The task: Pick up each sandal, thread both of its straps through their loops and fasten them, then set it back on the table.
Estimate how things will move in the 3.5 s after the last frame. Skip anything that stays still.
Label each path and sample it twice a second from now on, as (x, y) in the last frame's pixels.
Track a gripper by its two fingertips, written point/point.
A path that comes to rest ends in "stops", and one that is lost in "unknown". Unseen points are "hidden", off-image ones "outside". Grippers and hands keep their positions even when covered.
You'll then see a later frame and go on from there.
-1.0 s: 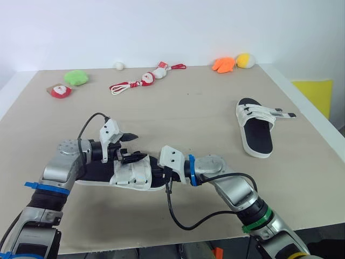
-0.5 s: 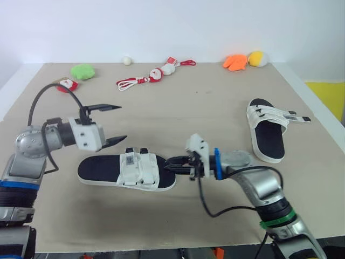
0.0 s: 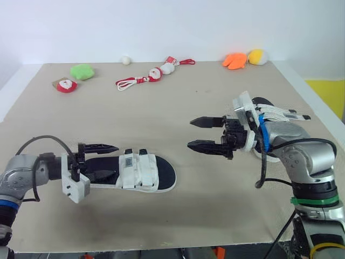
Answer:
black sandal with white straps: (127, 171) (129, 170) (107, 151) (83, 137) (76, 138) (73, 145) (73, 145) (77, 143)
left gripper: (119, 149)/(116, 172) (143, 151)/(137, 169) (121, 131)/(122, 145) (91, 114)/(97, 124) (77, 112)/(89, 121) (71, 117)/(86, 128) (69, 114)/(84, 128) (75, 107)/(92, 127)
right gripper: (187, 145)/(190, 122) (184, 142)/(188, 118) (176, 128)/(184, 105) (168, 123)/(176, 101) (165, 129)/(172, 105) (165, 133)/(171, 110) (167, 132)/(172, 108) (181, 138)/(187, 116)

